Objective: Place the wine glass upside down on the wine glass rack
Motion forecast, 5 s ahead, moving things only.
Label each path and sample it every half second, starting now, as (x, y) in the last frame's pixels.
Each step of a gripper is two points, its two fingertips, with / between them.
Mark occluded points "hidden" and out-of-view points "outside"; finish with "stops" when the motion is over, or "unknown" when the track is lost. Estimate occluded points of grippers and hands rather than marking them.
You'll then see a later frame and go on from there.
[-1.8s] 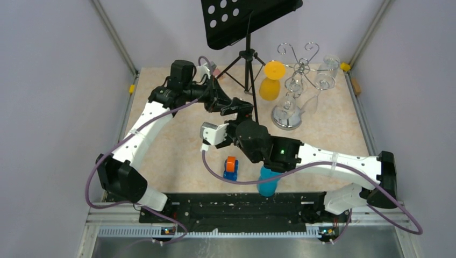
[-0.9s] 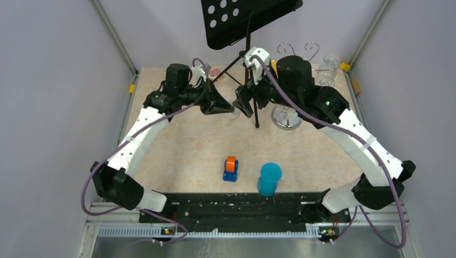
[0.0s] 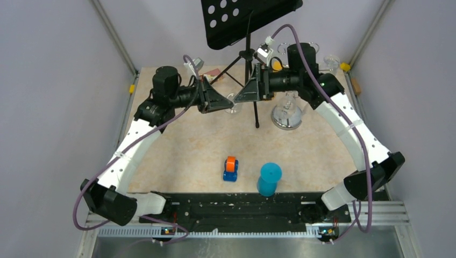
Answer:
clear wine glass: (234, 105) (234, 103) (234, 103) (234, 103) (236, 101) (244, 82) (260, 61) (268, 52) (269, 48) (270, 45) (267, 49)
robot's right gripper: (235, 100)/(241, 99) (234, 98)/(237, 99) (236, 99)/(236, 99) (236, 98)/(236, 98) (238, 97)/(238, 97) (247, 79)/(247, 79) (264, 56)/(264, 56) (278, 42)/(278, 42) (276, 40)/(276, 40) (272, 42)/(272, 42) (270, 43)/(270, 43)

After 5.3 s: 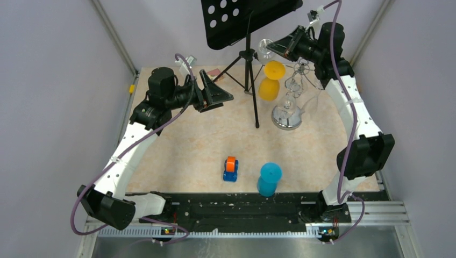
clear wine glass: (266, 51) (269, 54) (273, 56) (278, 57) (284, 55) (290, 53) (295, 51) (293, 53) (290, 54) (288, 54) (286, 55)
robot's right gripper: (268, 47)/(268, 47) (270, 48)/(270, 48) (274, 54)/(274, 54) (278, 55)/(278, 55) (282, 55)/(282, 55) (288, 53)/(288, 53) (294, 50)/(294, 50) (296, 50)/(296, 50) (292, 53)/(292, 53) (287, 54)/(287, 54) (285, 54)/(285, 54)

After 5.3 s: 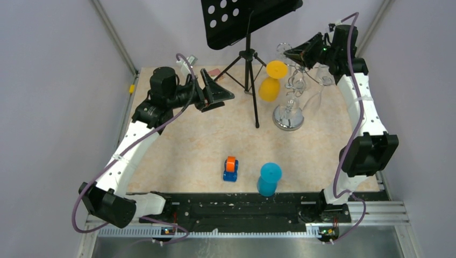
clear wine glass: (284, 55) (285, 54) (286, 54) (285, 54) (285, 54) (284, 54) (283, 54) (279, 53) (275, 52) (271, 49) (270, 44)
robot's left gripper: (225, 102)/(234, 95) (226, 101)/(234, 94) (226, 100)/(235, 93) (236, 93)/(246, 87) (249, 77)/(262, 73) (250, 74)/(264, 71) (248, 76)/(263, 74) (245, 75)/(260, 73) (244, 77)/(260, 75) (242, 78)/(258, 76) (237, 75)/(256, 73)
robot's right gripper: (284, 54)/(284, 54) (286, 53)/(286, 53) (286, 52)/(286, 52) (284, 52)/(284, 52) (284, 53)/(284, 53) (283, 54)/(283, 54) (280, 53)/(280, 53) (278, 50)/(278, 50) (275, 49)/(275, 49) (273, 47)/(273, 47) (272, 39)/(272, 39)

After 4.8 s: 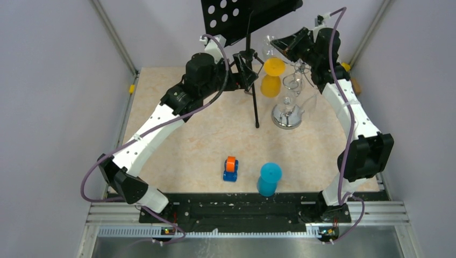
clear wine glass: (269, 48) (272, 39) (275, 30) (274, 38) (273, 45) (273, 48) (274, 50) (270, 52) (266, 52) stops
robot's left gripper: (239, 77)/(257, 75) (239, 68)/(257, 66) (254, 52)/(267, 47) (265, 52)/(275, 45) (269, 46)/(274, 41) (273, 49)/(277, 45) (277, 48)/(277, 48) (271, 53)/(271, 53) stops
robot's right gripper: (273, 43)/(273, 43) (274, 35)/(274, 35) (279, 27)/(279, 27) (278, 34)/(278, 34) (277, 41)/(277, 41) (276, 43)/(276, 43) (278, 46)/(278, 46) (283, 41)/(288, 51) (292, 49)/(301, 58) (294, 51)/(305, 57) (296, 52)/(308, 57)

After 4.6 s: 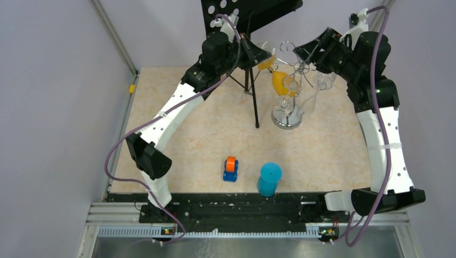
clear wine glass: (266, 52) (265, 51) (259, 48) (255, 52) (253, 55) (252, 57) stops
chrome wine glass rack: (294, 88) (294, 88) (294, 88) (294, 88) (294, 88) (294, 89) (295, 90) (296, 92) (295, 95) (291, 103) (286, 107)
orange goblet: (278, 76) (270, 77) (273, 78) (271, 78) (271, 78) (271, 79) (270, 79) (272, 79) (273, 82) (267, 89) (255, 93)
clear round goblet: (287, 100) (287, 100) (287, 100) (287, 100) (287, 99) (286, 99) (282, 103) (281, 104) (281, 107) (278, 115) (261, 118)
clear champagne flute: (313, 99) (313, 100) (313, 100) (312, 99) (312, 99) (311, 101) (311, 108) (307, 112) (308, 116) (305, 121) (289, 130)
clear ribbed glass: (326, 75) (326, 75) (326, 75) (325, 75) (325, 76) (324, 77) (326, 83) (327, 88) (330, 92) (328, 99) (317, 103)
robot's left gripper: (270, 54)/(270, 54) (271, 53)/(271, 53) (263, 51)/(263, 51) (259, 55)/(259, 55) (257, 58)/(257, 58) stops
robot's right gripper: (295, 49)/(306, 55) (295, 52)/(309, 56) (298, 54)/(306, 54) (299, 58)/(308, 57) (300, 62)/(302, 62) (300, 63)/(303, 62) (301, 67)/(303, 67) (303, 70)/(304, 69) (303, 74)/(305, 74) (301, 82)/(303, 81) (301, 66)/(301, 66)

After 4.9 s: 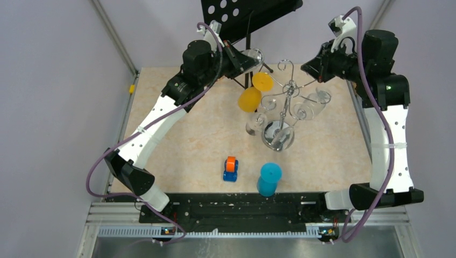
clear wine glass: (252, 58) (252, 58) (259, 54) (263, 49) (265, 50) (269, 52) (267, 46) (266, 49) (268, 52) (266, 59) (266, 64)
robot's left gripper: (257, 61)/(257, 61) (257, 61)/(257, 61) (264, 56)/(264, 56) (268, 52)/(268, 52) (269, 53)/(269, 53) (273, 55)/(273, 55) (272, 51)/(272, 51) (272, 53)/(272, 53) (264, 53)/(276, 49) (234, 53)/(252, 52) (229, 69)/(248, 69)
robot's right gripper: (302, 66)/(302, 66) (300, 67)/(307, 64) (295, 66)/(309, 63) (292, 65)/(305, 65) (292, 62)/(303, 63) (287, 51)/(294, 53) (282, 47)/(284, 49) (272, 51)/(272, 51) (271, 52)/(271, 52) (269, 56)/(269, 56) (268, 65)/(268, 65)

